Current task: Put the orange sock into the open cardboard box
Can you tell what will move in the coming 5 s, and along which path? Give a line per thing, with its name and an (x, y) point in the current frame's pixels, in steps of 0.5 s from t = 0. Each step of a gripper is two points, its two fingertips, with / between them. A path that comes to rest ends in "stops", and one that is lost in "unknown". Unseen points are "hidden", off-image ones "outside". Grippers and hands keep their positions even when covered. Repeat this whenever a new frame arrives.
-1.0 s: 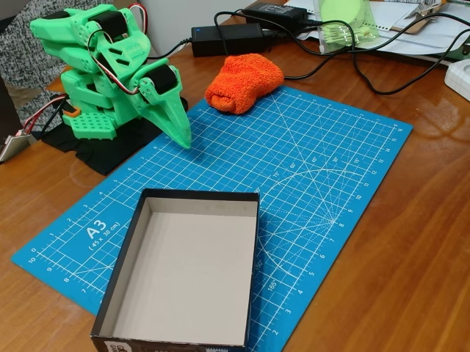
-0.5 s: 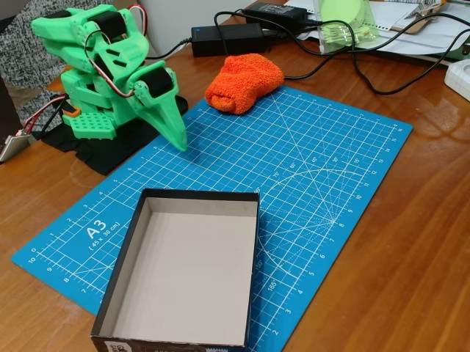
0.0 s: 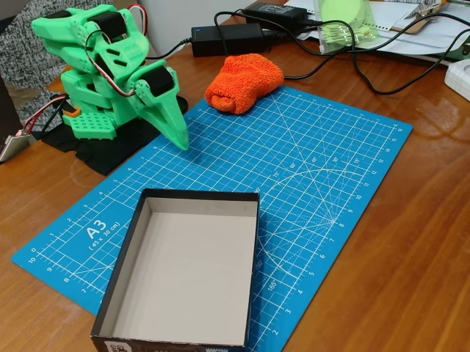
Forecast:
orange sock: (243, 82) (243, 82) (243, 82) (243, 82) (242, 82) (245, 80) (257, 72) (289, 26) (285, 42) (274, 65) (208, 132)
gripper: (186, 147)/(186, 147) (218, 81)/(223, 76) (250, 30)/(255, 22) (252, 53)/(244, 41) (267, 70)/(250, 60) (248, 85)/(234, 77) (257, 77)/(257, 76) (287, 19)/(287, 18) (283, 34)/(284, 33) (255, 70)/(257, 69) (203, 123)/(204, 123)

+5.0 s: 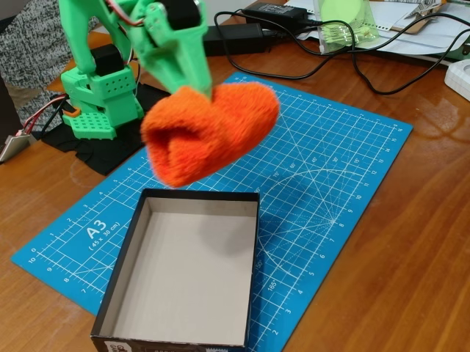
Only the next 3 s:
orange sock: (208, 132) (180, 207) (198, 278) stops
gripper: (203, 123)/(204, 123) (175, 191)/(176, 191) (193, 183)/(235, 176) (202, 159)/(231, 151) (203, 58)/(223, 42) (189, 49)/(203, 36) (187, 72)/(187, 72)

